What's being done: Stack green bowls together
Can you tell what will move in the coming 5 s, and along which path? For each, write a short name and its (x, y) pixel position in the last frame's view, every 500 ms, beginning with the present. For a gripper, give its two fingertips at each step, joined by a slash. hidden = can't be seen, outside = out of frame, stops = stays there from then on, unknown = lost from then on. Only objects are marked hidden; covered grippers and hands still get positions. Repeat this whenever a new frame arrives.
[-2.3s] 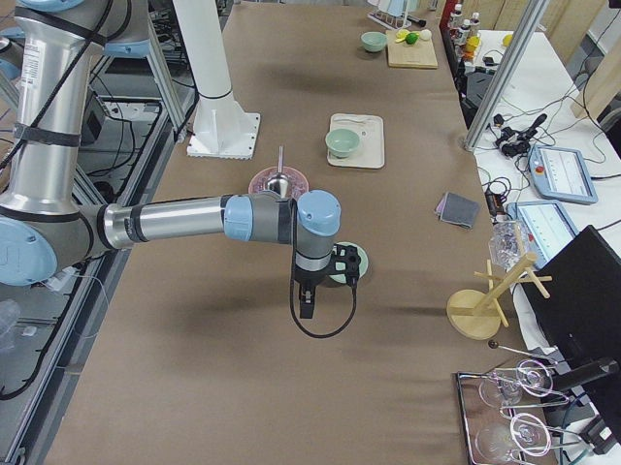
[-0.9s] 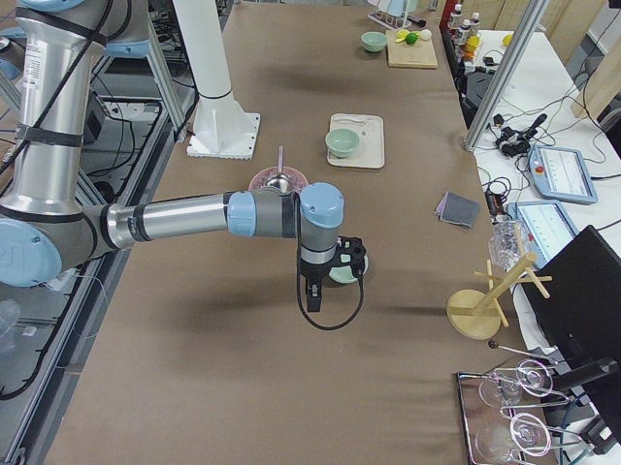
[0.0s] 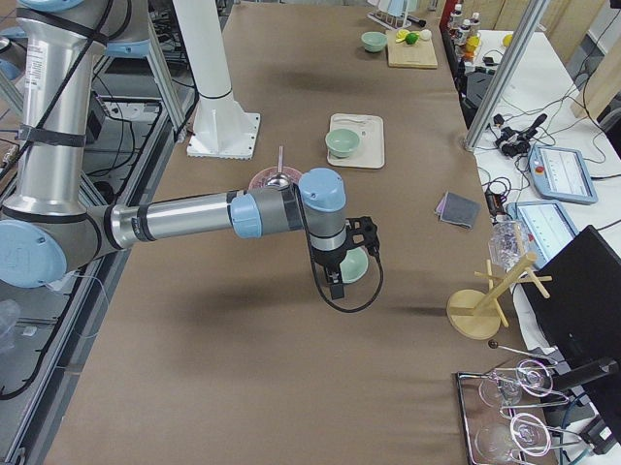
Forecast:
robot's left gripper: outside outside outside/(372, 4) (381, 12)/(375, 21) (377, 21)/(372, 31) (372, 27)/(367, 36) (368, 34)/(365, 40) (366, 37)/(365, 40) (366, 39)/(366, 39) (369, 38)/(369, 39) (368, 45)/(368, 45)

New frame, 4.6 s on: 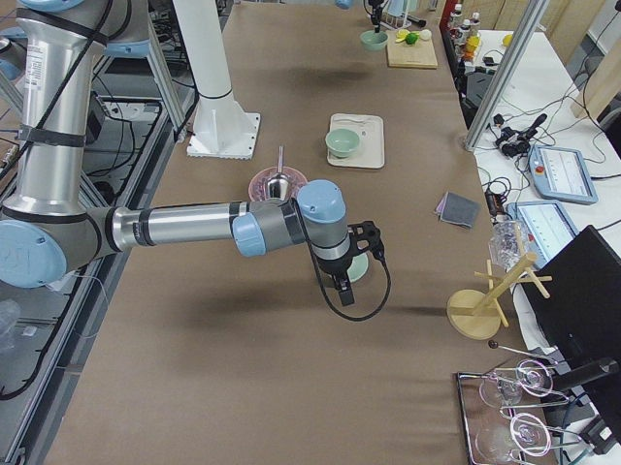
green bowl: (374, 41) (372, 49) (361, 72) (350, 95) (348, 116) (346, 124) (344, 133) (343, 140) stops
robot's left gripper: (369, 38)/(369, 38) (367, 46)/(367, 46) (355, 63)/(354, 63) (344, 89)/(344, 90) (342, 112)/(342, 112) (337, 123)/(337, 124) (337, 128)/(337, 129) stops

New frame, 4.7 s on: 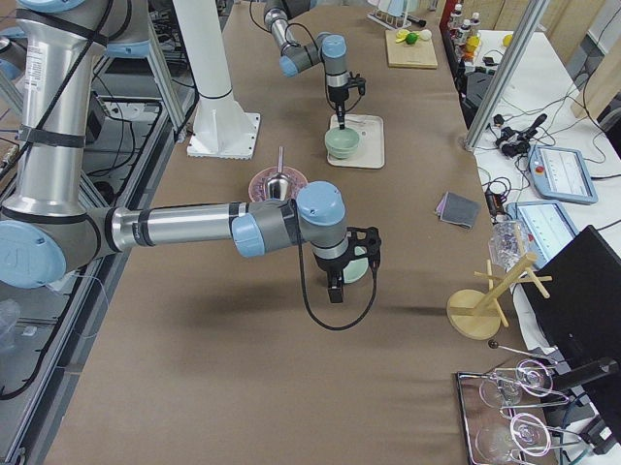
robot's left gripper: (337, 132)/(337, 133) (337, 132)/(337, 133) (338, 122)/(337, 131) (344, 84)/(339, 94) (355, 38)/(349, 45) (345, 16)/(342, 22) stops
robot's right gripper: (340, 264)/(340, 297) (339, 265)/(340, 298) (339, 266)/(339, 299) (339, 266)/(337, 298) (338, 261)/(334, 292) (344, 252)/(346, 281) (347, 259)/(349, 287) (349, 265)/(350, 288) (347, 276)/(347, 286) stops

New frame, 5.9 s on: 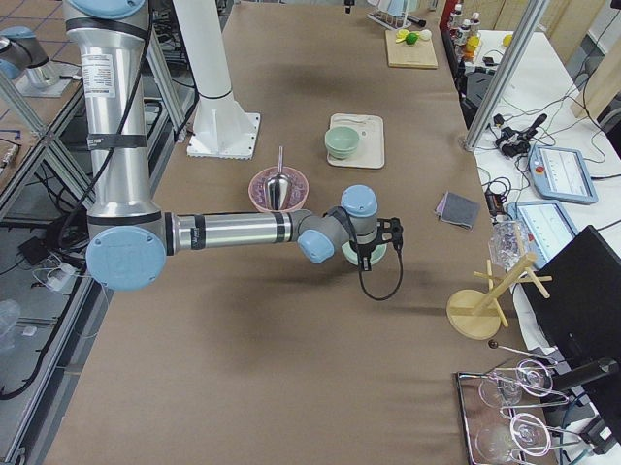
green bowl: (364, 248) (391, 215) (395, 180) (385, 144) (369, 126) (358, 124) (350, 129) (343, 134) stops
robot's left gripper: (344, 12)/(340, 19) (341, 11)/(337, 18) outside/(330, 5) outside outside stops
robot's right gripper: (365, 264)/(365, 265) (396, 230)/(396, 231) (398, 186)/(398, 187) (384, 158)/(384, 159) (368, 139)/(367, 139) (349, 130)/(349, 131) (342, 136)/(342, 137) (340, 144)/(340, 145) stops

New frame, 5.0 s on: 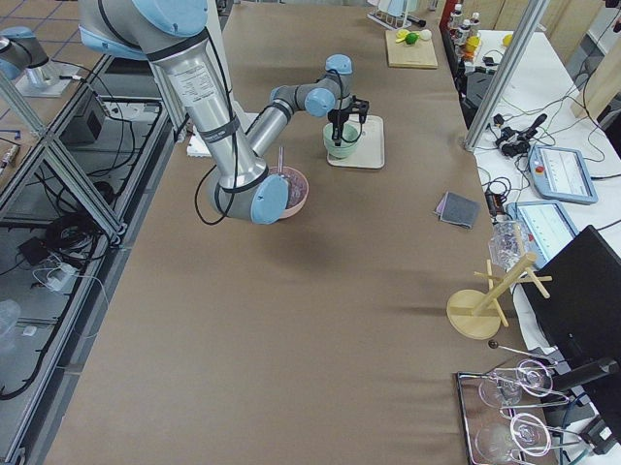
robot's right gripper: (338, 145)/(338, 146) (339, 145)/(339, 146) (342, 145)/(342, 146) (342, 147)/(342, 148) (341, 147)/(341, 148) (342, 147)/(341, 148) (348, 143)/(347, 152) (357, 140)/(356, 157) (369, 168)/(371, 187) (368, 213)/(371, 236) (341, 258)/(343, 286)

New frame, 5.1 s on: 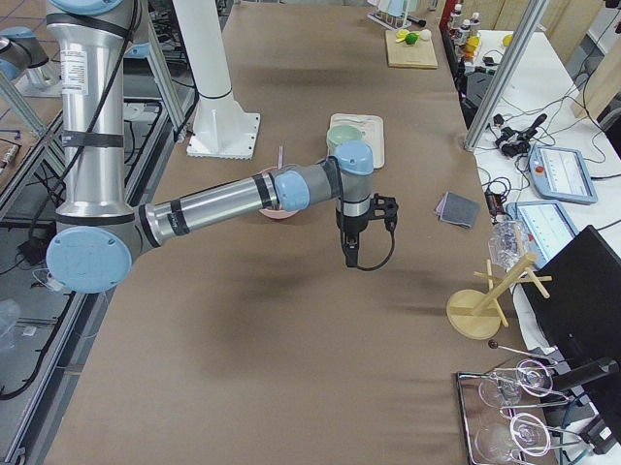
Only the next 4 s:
robot's right gripper: (336, 268)/(338, 296) (321, 306)/(322, 339) (326, 313)/(327, 346) (328, 302)/(329, 336) (328, 301)/(329, 334) (327, 301)/(328, 334) (325, 302)/(326, 335) (326, 304)/(327, 338) (324, 306)/(324, 340)

